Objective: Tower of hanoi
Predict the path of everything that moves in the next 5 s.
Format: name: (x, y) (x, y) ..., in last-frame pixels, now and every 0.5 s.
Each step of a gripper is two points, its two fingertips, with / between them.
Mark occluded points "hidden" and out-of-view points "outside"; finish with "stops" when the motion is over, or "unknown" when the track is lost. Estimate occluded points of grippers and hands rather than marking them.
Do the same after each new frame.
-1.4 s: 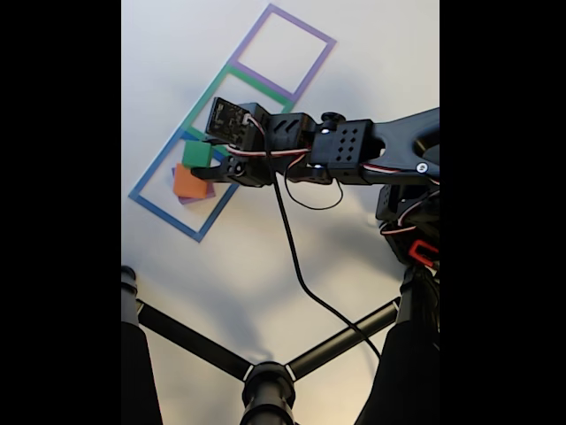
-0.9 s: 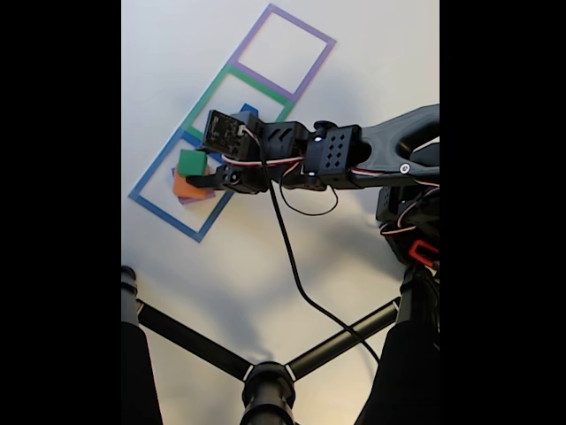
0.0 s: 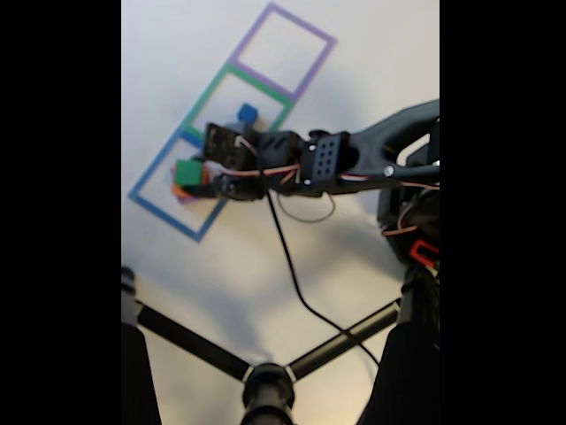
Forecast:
black robot gripper: (181, 189)/(193, 159) (165, 166)/(175, 138) (149, 144)/(157, 118) (209, 73)/(215, 58) (280, 48)/(289, 31) (328, 46)/(346, 17) (287, 80)/(329, 22) (257, 109)/(294, 67) (244, 132)/(278, 83) (240, 139)/(270, 92) (231, 141)/(258, 96)

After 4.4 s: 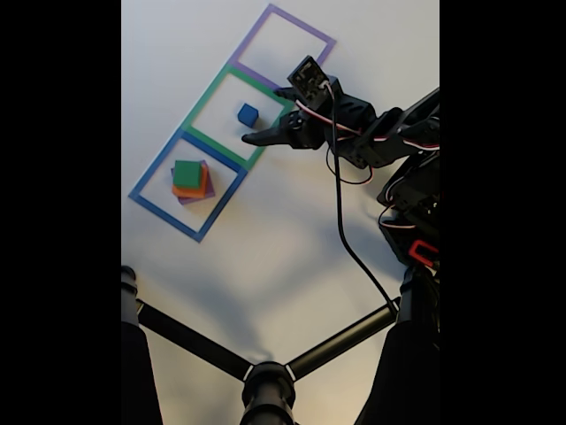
small blue cube: (248, 115) (248, 115) (248, 115) (248, 115) (248, 112) (254, 106) (262, 98) (254, 102) (223, 123) (203, 139) (192, 149)
black robot gripper: (242, 138)/(273, 91) (232, 143)/(259, 97) (229, 133)/(256, 93) (235, 126)/(253, 100) (237, 121)/(252, 102) (245, 117)/(259, 96) (254, 113)/(267, 88) (247, 118)/(259, 91) (216, 137)/(226, 112) (194, 150)/(204, 126) (183, 161)/(193, 136)

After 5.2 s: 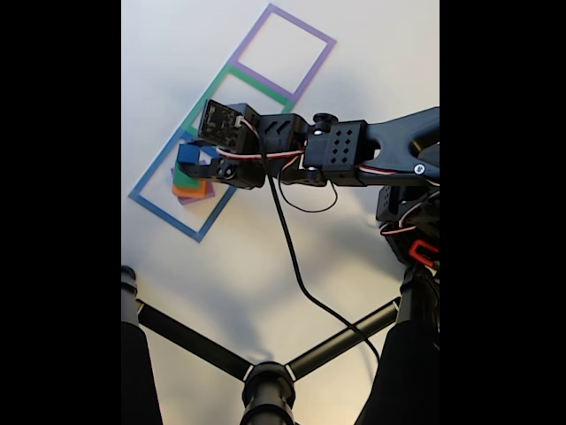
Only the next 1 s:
small blue cube: (188, 155) (185, 160) (186, 166)
black robot gripper: (180, 166)/(189, 143) (176, 173)/(186, 148) (178, 179)/(187, 153)

